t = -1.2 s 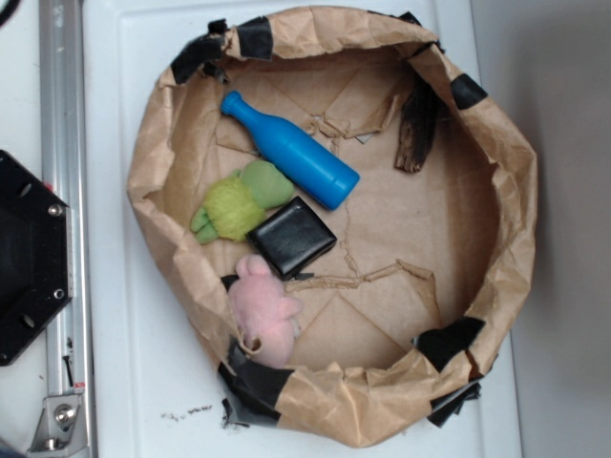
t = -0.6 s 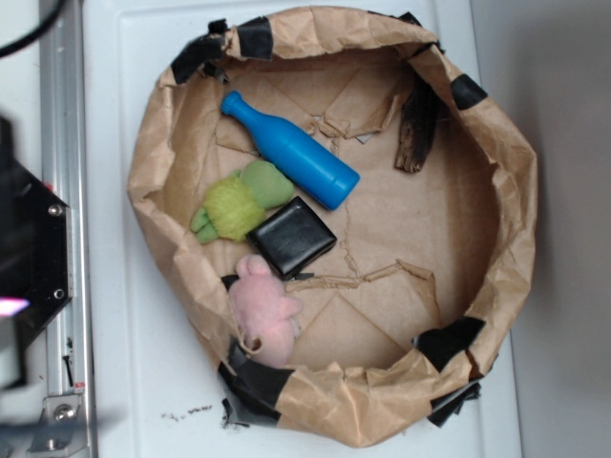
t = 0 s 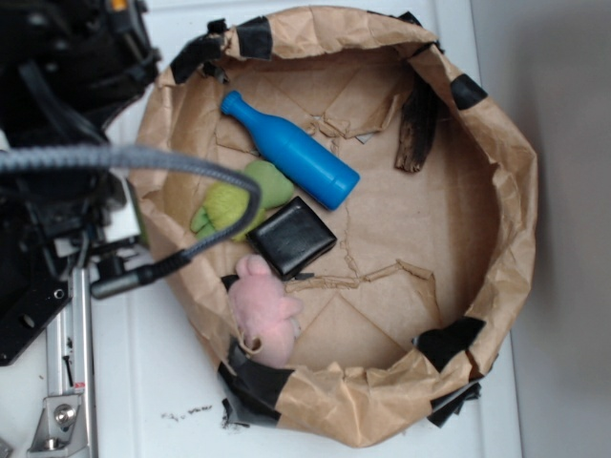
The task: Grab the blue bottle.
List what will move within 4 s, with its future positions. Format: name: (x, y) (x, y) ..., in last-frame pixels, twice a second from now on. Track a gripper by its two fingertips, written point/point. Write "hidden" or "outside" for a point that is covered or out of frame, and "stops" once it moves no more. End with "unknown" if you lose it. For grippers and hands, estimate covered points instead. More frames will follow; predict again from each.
blue plastic bottle: (296, 156) (296, 156) (296, 156) (296, 156) (297, 154) (301, 148) (293, 122) (309, 118) (318, 115)
black robot gripper: (116, 216)/(99, 120) (255, 181)/(241, 90) (312, 202)/(298, 113) (325, 211)/(312, 125) (328, 198)/(318, 120) (344, 170)/(336, 118) (344, 132)/(332, 86) (368, 126)/(354, 72) (382, 122)/(367, 63)

